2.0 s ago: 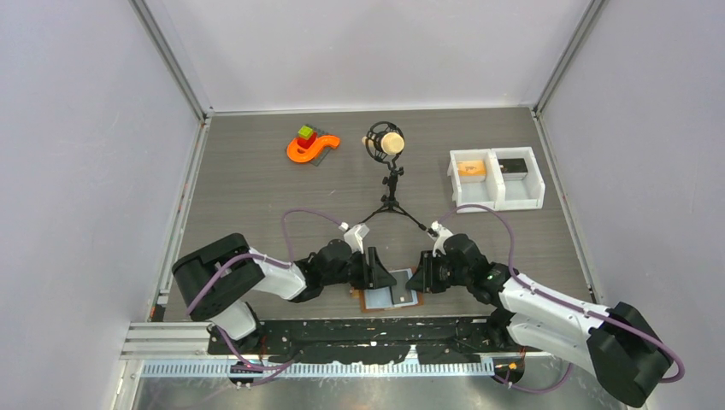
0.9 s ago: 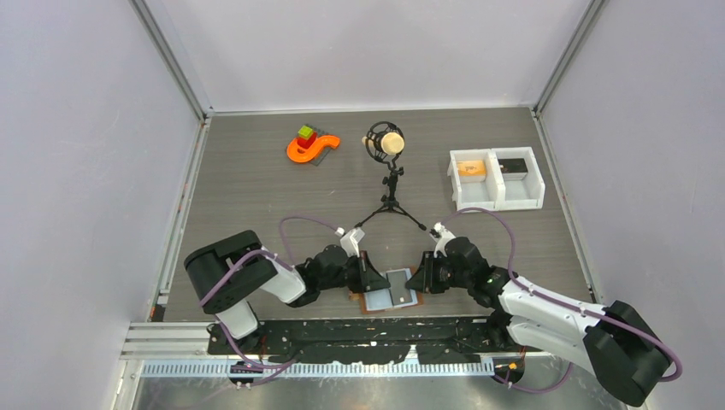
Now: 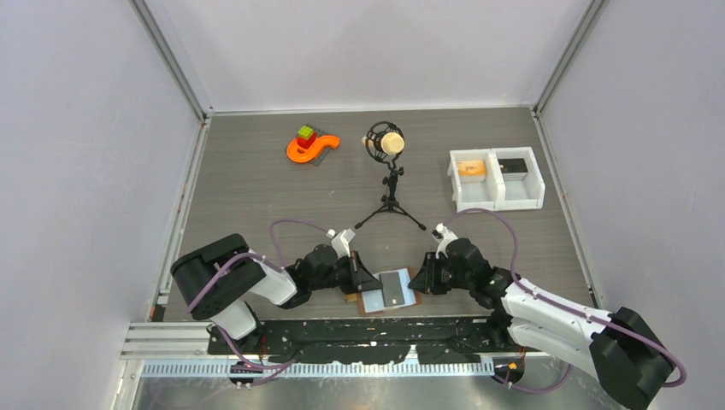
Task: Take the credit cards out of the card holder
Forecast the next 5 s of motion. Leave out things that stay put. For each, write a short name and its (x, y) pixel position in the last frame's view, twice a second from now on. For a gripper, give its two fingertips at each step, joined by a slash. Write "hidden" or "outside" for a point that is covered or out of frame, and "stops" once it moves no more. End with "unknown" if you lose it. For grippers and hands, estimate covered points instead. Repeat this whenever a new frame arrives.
black credit card: (392, 289) (394, 292) (393, 295) (392, 295) (391, 296) (392, 295) (392, 295) (391, 294) (385, 293) (375, 286) (367, 288)
robot's left gripper: (382, 284)/(382, 284) (386, 287)/(386, 287) (381, 289)/(382, 289) (381, 288)/(381, 288) (383, 289)/(383, 289) (384, 288)/(385, 287) (384, 288)/(386, 288) (384, 287)/(384, 287) (377, 286)/(377, 286) (370, 286)/(370, 286) (358, 278)/(358, 278)
robot's right gripper: (409, 285)/(412, 285) (401, 284)/(404, 284) (404, 281)/(406, 281) (402, 280)/(406, 279) (400, 287)/(404, 286) (399, 287)/(402, 287) (400, 286)/(403, 286) (400, 285)/(403, 285) (401, 284)/(403, 284) (403, 284)/(406, 283) (393, 269)/(400, 264)

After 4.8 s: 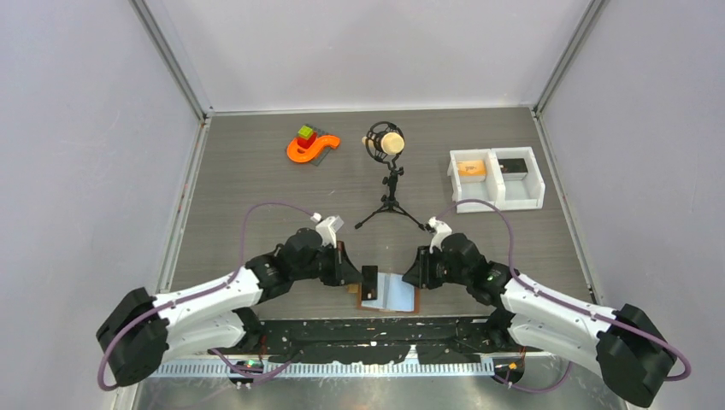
black credit card: (369, 282) (365, 294) (368, 298) (368, 293) (392, 260) (458, 208) (504, 183) (512, 164) stops
robot's left gripper: (362, 277)/(362, 277) (358, 288)/(359, 288) (363, 291)/(363, 291) (361, 288)/(362, 289) (331, 261)/(354, 276) (301, 250)/(331, 264) (294, 251)/(325, 263) (289, 246)/(321, 256) stops
robot's right gripper: (403, 278)/(408, 277) (385, 270)/(390, 261) (380, 284)/(384, 272) (380, 280)/(380, 280) (397, 258)/(397, 258) (467, 208)/(468, 208) (520, 172)/(520, 172) (522, 160)/(522, 160) (521, 155)/(522, 156) stops

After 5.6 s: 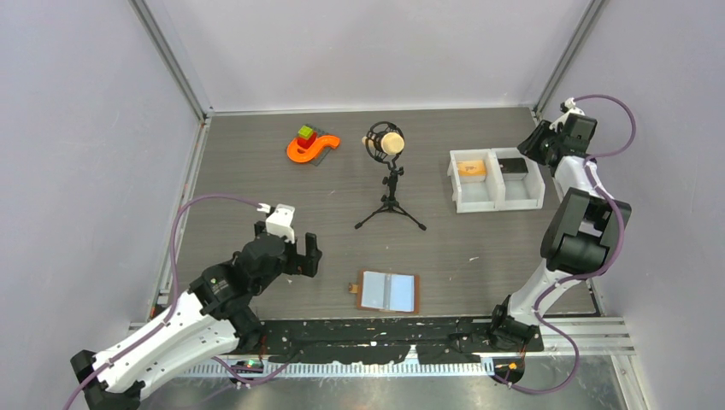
robot's left gripper: (288, 244)/(321, 252) (312, 264)/(339, 272) (342, 280)/(360, 283) (365, 284)/(365, 284) (365, 281)/(365, 281) (365, 283)/(365, 283) (362, 284)/(362, 284) (358, 284)/(358, 284) (351, 288)/(351, 288) (345, 282)/(346, 282) (339, 279)/(347, 281)
robot's right gripper: (518, 147)/(525, 150) (469, 155)/(478, 158) (441, 213)/(451, 214) (411, 252)/(420, 251) (399, 272)/(413, 270) (379, 291)/(396, 287) (370, 295)/(390, 290) (373, 291)/(389, 288) (385, 285)/(390, 284) (386, 284)/(391, 283) (389, 286)/(399, 283)

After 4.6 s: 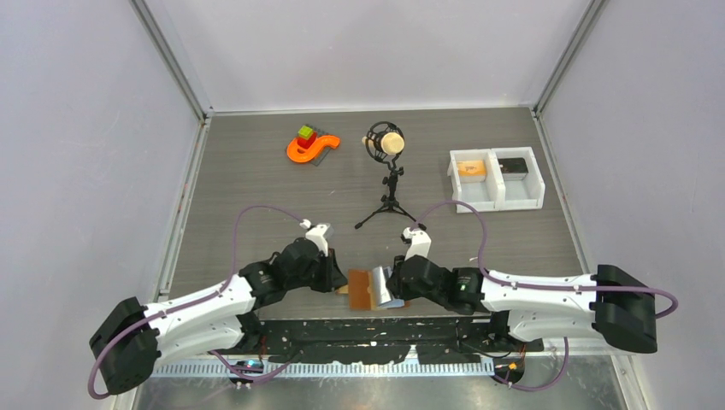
robot's left gripper: (344, 280)/(346, 280) (338, 279)/(347, 281) (340, 282)/(348, 283) (330, 275)/(343, 276) (325, 276)/(338, 276) (344, 274)/(353, 275) (371, 275)/(378, 277) (369, 286)/(376, 287) stops
robot's right gripper: (387, 284)/(392, 283) (388, 286)/(399, 284) (369, 286)/(380, 282) (351, 288)/(363, 282) (344, 294)/(357, 286) (368, 285)/(375, 282) (386, 281)/(392, 280) stops

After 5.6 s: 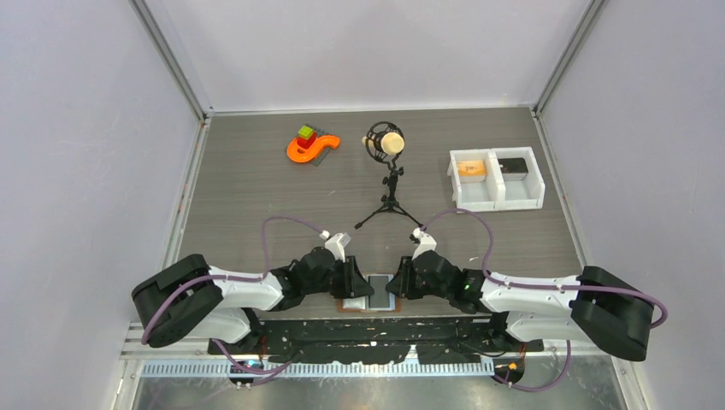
black credit card: (379, 292) (379, 292) (377, 292) (375, 292) (374, 292) (374, 291) (374, 290) (374, 290) (373, 288) (372, 286) (360, 283)
robot's left gripper: (367, 289)/(373, 289) (367, 289)/(373, 289) (367, 289)/(373, 289) (365, 290)/(369, 289) (366, 289)/(368, 288) (366, 287)/(368, 286) (365, 285)/(367, 284) (365, 283)/(366, 283) (365, 282)/(365, 281) (363, 279)/(363, 279) (352, 281)/(352, 281)

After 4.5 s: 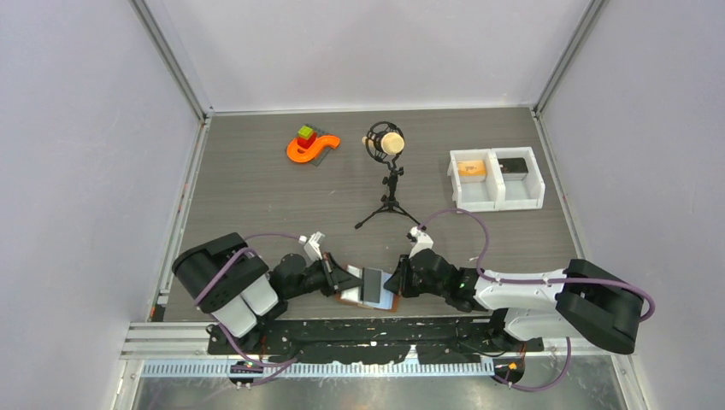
black credit card: (372, 285) (359, 283) (344, 277) (342, 272) (341, 267) (347, 260) (358, 246) (365, 267) (359, 286) (352, 304) (344, 309)
robot's left gripper: (363, 279)/(363, 279) (351, 280)/(351, 280) (335, 273)/(335, 273) (333, 268)/(333, 268) (332, 264)/(332, 264) (331, 267)/(331, 266) (312, 265)/(318, 260) (304, 262)/(315, 264) (325, 269)/(336, 278) (342, 277)/(348, 290) (348, 289)/(349, 290)
robot's right gripper: (386, 285)/(387, 285) (388, 283)/(389, 283) (382, 267)/(386, 265) (364, 278)/(370, 263) (354, 292)/(358, 274) (348, 280)/(350, 277) (362, 265)/(363, 265) (380, 271)/(380, 270) (373, 284)/(373, 283) (365, 297)/(365, 297) (357, 298)/(357, 297)

